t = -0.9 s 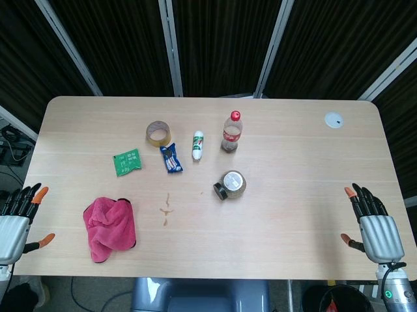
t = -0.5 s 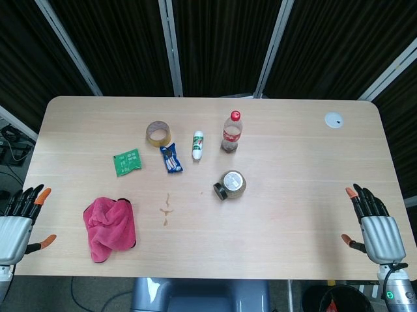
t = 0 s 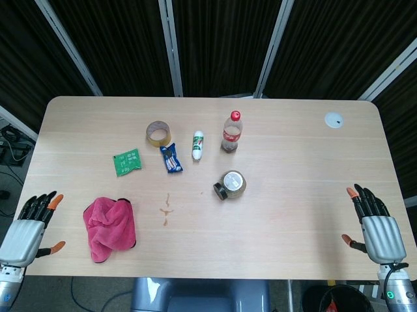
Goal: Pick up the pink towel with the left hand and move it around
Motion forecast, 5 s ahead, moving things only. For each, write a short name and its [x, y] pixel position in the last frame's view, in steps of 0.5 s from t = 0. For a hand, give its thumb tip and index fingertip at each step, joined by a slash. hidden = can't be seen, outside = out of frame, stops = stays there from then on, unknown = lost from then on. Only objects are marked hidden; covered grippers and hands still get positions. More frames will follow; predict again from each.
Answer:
pink towel: [109, 228] [109, 228] [109, 228] [109, 228] [109, 228] [111, 225] [121, 211] [167, 207] [181, 216] [156, 204] [146, 198]
left robot hand: [65, 242]/[63, 195] [88, 245]/[91, 201] [102, 246]/[107, 204] [102, 243]/[105, 206] [102, 239]/[104, 213] [102, 227]/[105, 213] [117, 211]/[119, 198] [164, 207]/[166, 194] [175, 217]/[179, 205] [141, 201]/[144, 192] [134, 196]/[136, 186]

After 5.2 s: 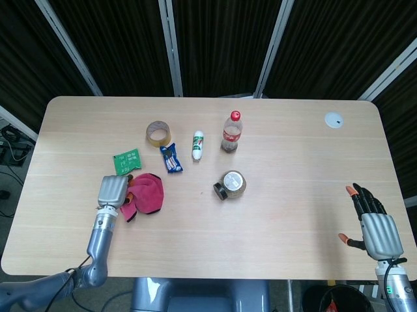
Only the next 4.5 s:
pink towel: [142, 196] [176, 199] [193, 207] [166, 199] [123, 183] [106, 183] [102, 197] [91, 205] [91, 212] [91, 212]
left robot hand: [132, 194]/[133, 184] [178, 202]/[179, 190] [195, 213]/[197, 200] [151, 197]/[154, 186] [110, 179]/[109, 168] [95, 183]/[98, 166] [85, 197]/[88, 158] [70, 209]/[71, 163] [72, 220]/[79, 175] [61, 215]/[56, 168]

